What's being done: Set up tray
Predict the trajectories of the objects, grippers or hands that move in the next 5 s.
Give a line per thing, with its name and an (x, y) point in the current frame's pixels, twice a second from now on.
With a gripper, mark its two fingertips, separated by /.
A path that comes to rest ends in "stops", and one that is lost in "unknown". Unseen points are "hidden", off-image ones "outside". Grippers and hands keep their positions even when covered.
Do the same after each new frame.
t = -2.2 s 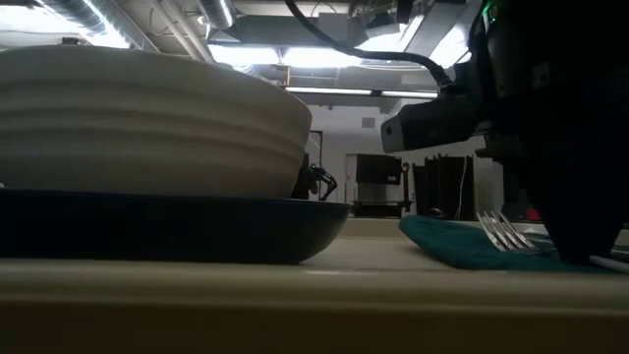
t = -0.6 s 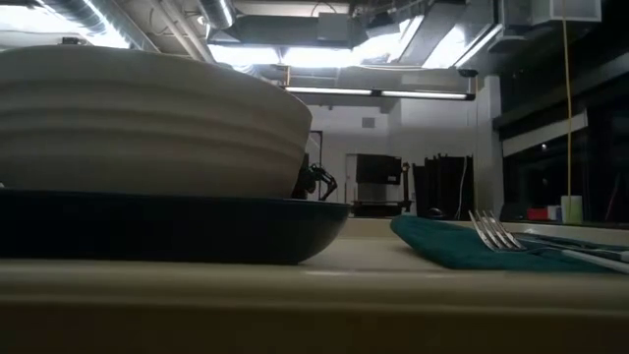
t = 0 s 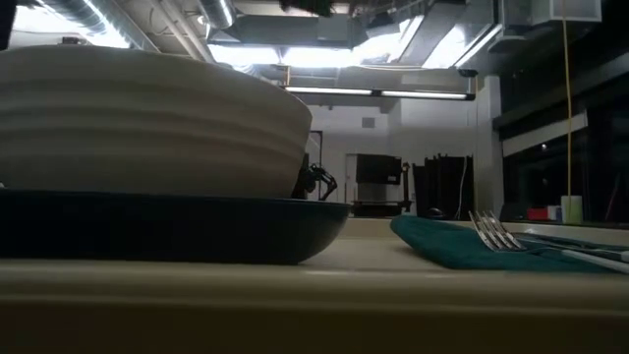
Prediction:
right gripper: outside (345, 70)/(399, 73) (384, 92)/(423, 95) (422, 115)/(447, 117) (452, 131)/(466, 133) (445, 124)/(459, 127) (438, 117)/(452, 120) (447, 127)/(461, 129) (470, 159)/(487, 159) (484, 170)/(505, 170) (485, 192)/(511, 192)
left gripper: outside outside outside outside outside outside (158, 34)/(152, 39) (103, 72)/(93, 76) (101, 83)/(90, 86) (94, 79)/(82, 82) (94, 79)/(82, 82)

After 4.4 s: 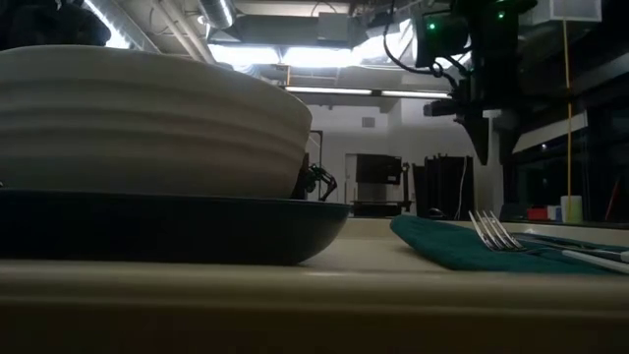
spoon with orange handle: hidden hidden hidden hidden hidden hidden hidden (486, 171) (498, 162) (519, 146) (536, 137)
right gripper: (484, 165)/(504, 165) (485, 188)/(510, 188) (486, 210)/(515, 210) (472, 226)/(527, 226) (466, 230)/(522, 230) (477, 230)/(509, 230) (489, 230)/(498, 230) (473, 193)/(481, 193) (463, 178)/(471, 178) (458, 178)/(468, 177) (455, 182)/(467, 181)

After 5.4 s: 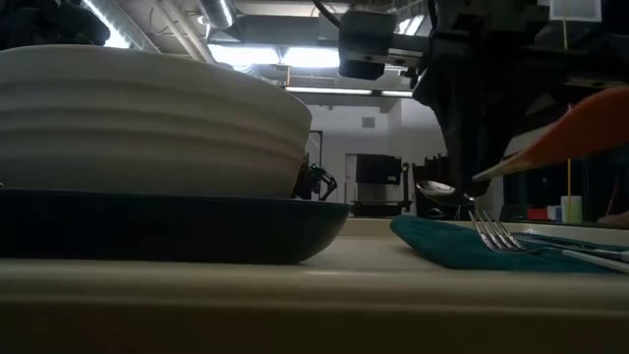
spoon with orange handle: (536, 153) (529, 187) (522, 212) (515, 234) (498, 241) (484, 247) stops
right gripper: (461, 198)/(475, 196) (464, 210)/(478, 209) (452, 229)/(469, 228) (467, 244)/(481, 243) (464, 247)/(480, 246) (463, 249)/(479, 249) (462, 249)/(478, 249) (459, 250)/(476, 250) (444, 251)/(487, 250) (420, 167)/(478, 171) outside

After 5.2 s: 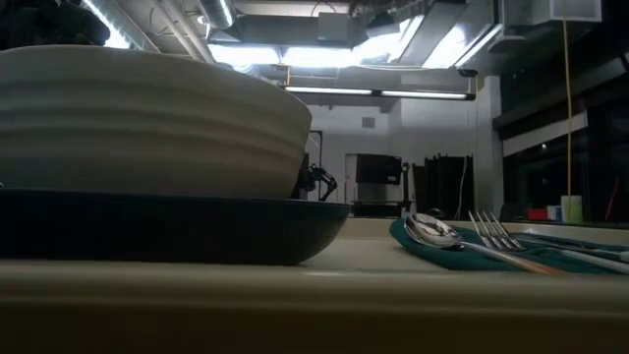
right gripper: outside outside (556, 44)/(568, 45) (533, 95)/(547, 95) (529, 134)/(541, 133) (530, 147)/(542, 144) stops

